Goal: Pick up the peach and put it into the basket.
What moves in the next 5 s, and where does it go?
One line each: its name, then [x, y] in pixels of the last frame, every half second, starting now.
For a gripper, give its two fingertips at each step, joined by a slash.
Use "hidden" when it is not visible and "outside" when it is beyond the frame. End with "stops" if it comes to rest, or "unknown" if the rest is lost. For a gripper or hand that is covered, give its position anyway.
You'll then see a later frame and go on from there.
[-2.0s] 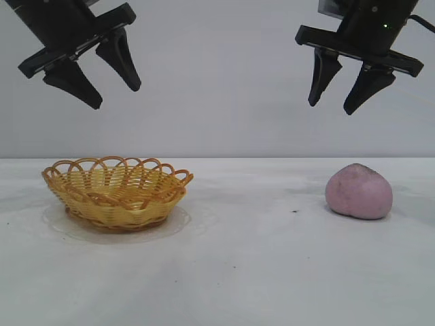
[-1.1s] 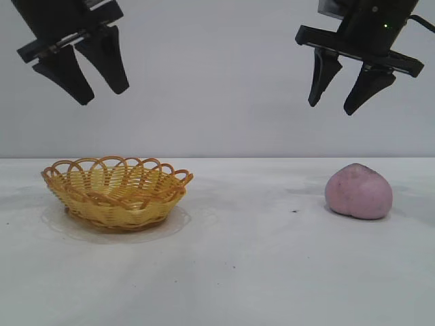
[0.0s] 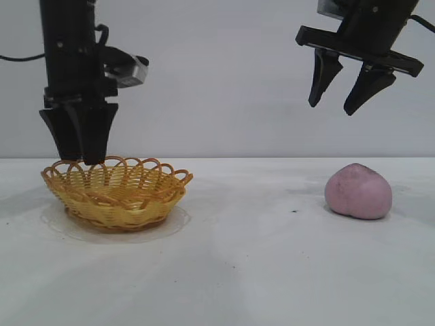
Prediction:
yellow wicker basket: [118, 193] [122, 190] [173, 155] [207, 156] [214, 168] [211, 177] [208, 188] stops
left gripper: [73, 161]/[94, 164] [85, 182]/[91, 181] [114, 144]/[122, 142] [134, 155]/[145, 150] [145, 176]/[153, 168] [136, 182]/[158, 167] [121, 189]/[172, 162] [56, 135]/[108, 127] [4, 131]/[16, 129] outside outside

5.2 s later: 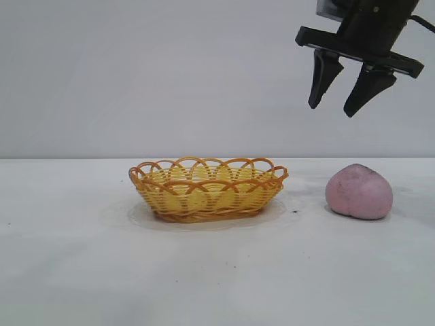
pink peach: [359, 192] [359, 192] [359, 192] [359, 192] [359, 192] [359, 193] [357, 194] [346, 171] [284, 94] [206, 125] [207, 173]
right gripper: [312, 108]/[348, 117] [315, 111]/[351, 118] [325, 112]/[361, 117] [334, 97]/[370, 101] [346, 107]/[378, 111] [349, 135]/[375, 138] [350, 183]/[370, 185] [340, 158]/[349, 158] [276, 81]/[285, 80] [199, 107]/[210, 108] [196, 152]/[219, 157]

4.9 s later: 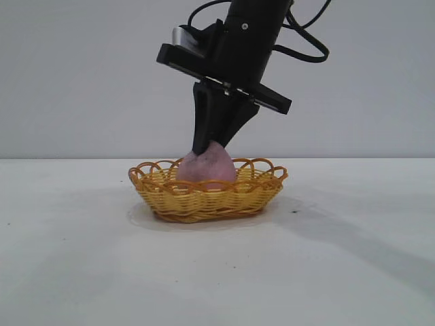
pink peach: [207, 170] [209, 182] stops
right gripper: [198, 153]/[211, 156] [194, 147]/[248, 156] [297, 115]/[345, 123] [396, 118]/[434, 124] outside outside outside outside outside outside outside

